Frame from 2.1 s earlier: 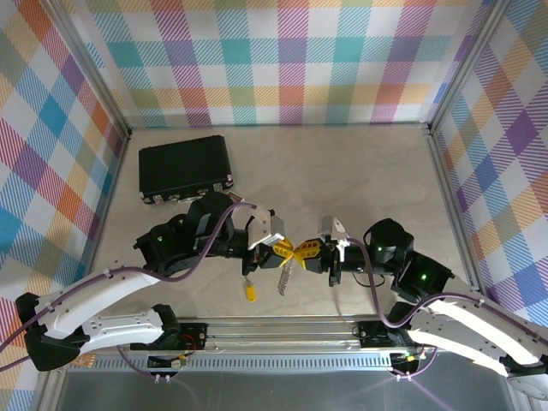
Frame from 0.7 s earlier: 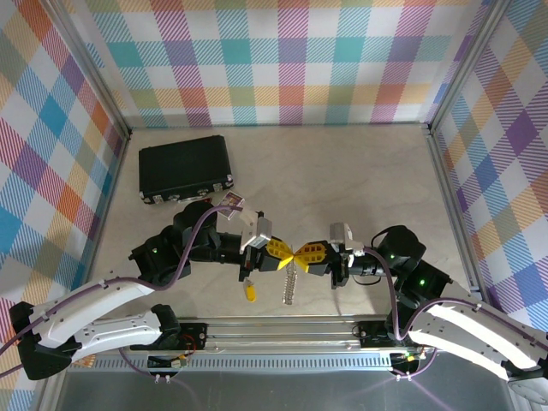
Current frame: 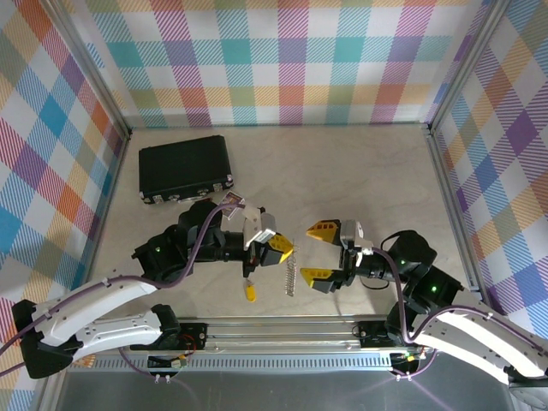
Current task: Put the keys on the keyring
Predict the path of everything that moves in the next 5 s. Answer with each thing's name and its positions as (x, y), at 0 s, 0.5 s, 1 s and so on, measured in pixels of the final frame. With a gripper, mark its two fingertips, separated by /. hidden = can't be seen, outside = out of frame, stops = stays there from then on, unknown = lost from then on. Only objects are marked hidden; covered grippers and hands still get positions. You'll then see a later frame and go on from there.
large metal keyring: (291, 270) (284, 245) (262, 230) (246, 221) (245, 218) (241, 214) (241, 210) (241, 209) (241, 209) (241, 214) (241, 223)
key with yellow tag: (249, 289) (249, 289) (249, 289) (249, 289) (249, 289) (249, 289) (249, 289) (249, 289) (252, 287) (259, 285) (271, 285)
robot's left gripper: (292, 248)/(292, 248) (280, 225)/(280, 225) (254, 210)/(255, 210) (241, 203)/(241, 203) (235, 198)/(235, 198) (230, 193)/(230, 193) (229, 192)/(229, 192) (228, 191)/(228, 191) (227, 191)/(227, 191) (228, 200)/(228, 200) (229, 205)/(230, 205)
robot's right gripper: (301, 269)/(306, 234) (296, 263)/(311, 234) (283, 263)/(302, 248) (268, 282)/(279, 264) (254, 286)/(257, 269) (249, 284)/(251, 270) (249, 288)/(250, 278) (251, 287)/(251, 283) (252, 285)/(252, 285) (273, 277)/(273, 277) (286, 279)/(286, 279)

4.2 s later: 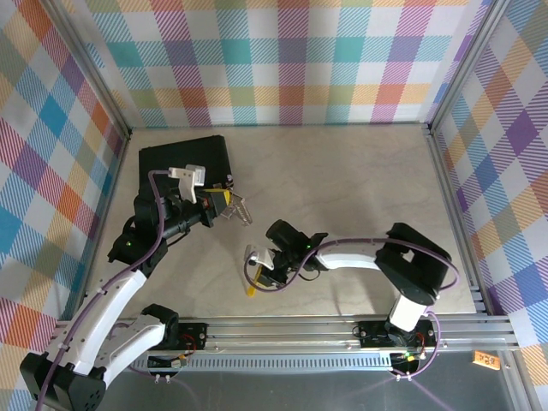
large metal keyring: (241, 209) (241, 218) (241, 227) (240, 234) (242, 231) stops
key with yellow tag: (253, 286) (265, 285) (277, 284) (285, 283) stops
robot's left gripper: (227, 192)/(227, 192) (229, 203)/(229, 203) (231, 209)/(231, 209) (231, 210)/(232, 210) (233, 211)/(233, 211) stops
robot's right gripper: (257, 281)/(257, 281) (281, 277)/(281, 277) (291, 284)/(291, 284) (289, 282)/(293, 277) (293, 288)/(304, 279) (291, 292)/(301, 285) (289, 288)/(298, 282) (288, 288)/(296, 283) (290, 286)/(295, 281) (291, 284)/(293, 283) (289, 283)/(289, 282)

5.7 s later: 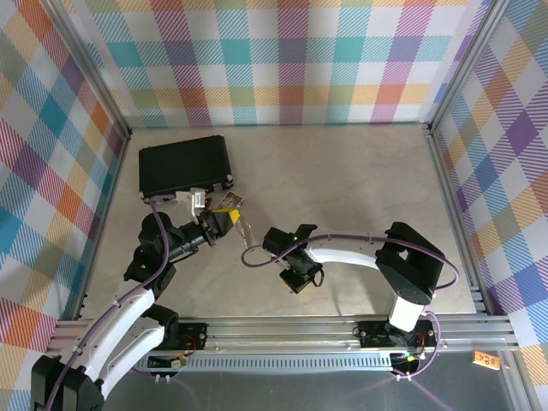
robot's right gripper: (300, 284)/(300, 284) (293, 283)/(300, 277) (300, 290)/(313, 279) (300, 292)/(312, 281) (299, 290)/(306, 283) (300, 290)/(304, 286) (297, 287)/(306, 278) (298, 289)/(304, 282) (298, 286)/(299, 285) (295, 280)/(295, 279) (291, 274)/(291, 274)

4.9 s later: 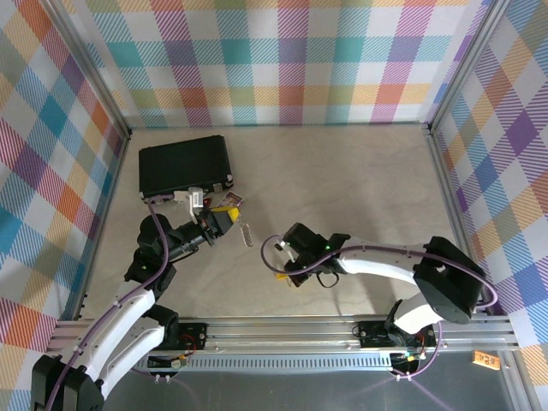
large metal keyring: (245, 230) (244, 230) (245, 231) (243, 230) (244, 229) (244, 229) (243, 229) (243, 230) (244, 233) (246, 237) (247, 246)
key with yellow tag: (284, 278) (295, 286) (300, 290) (298, 289) (295, 288) (295, 288) (295, 288) (295, 287) (297, 281) (296, 276) (291, 268)
robot's right gripper: (290, 272)/(290, 272) (298, 284)/(298, 283) (300, 288)/(301, 287) (296, 290)/(306, 281) (300, 292)/(310, 286) (299, 289)/(304, 287) (300, 290)/(304, 288) (301, 289)/(303, 288) (300, 285)/(300, 285) (296, 272)/(296, 272) (287, 259)/(287, 259)

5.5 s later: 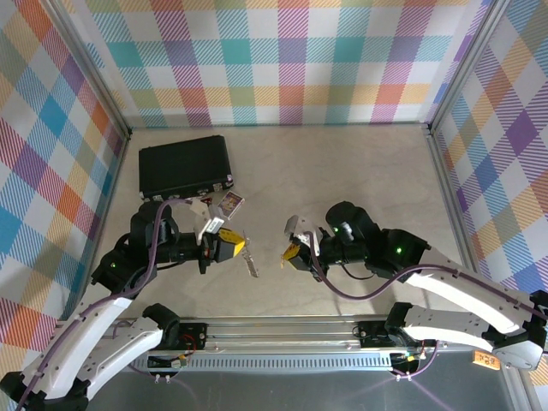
large metal keyring: (249, 255) (250, 265) (250, 269) (252, 264) stops
key with yellow tag: (286, 260) (276, 262) (266, 262) (262, 261) stops
robot's right gripper: (285, 257)/(285, 257) (277, 260)/(277, 259) (266, 258)/(266, 258) (261, 259)/(261, 259) (259, 256)/(259, 256) (260, 254)/(260, 253) stops

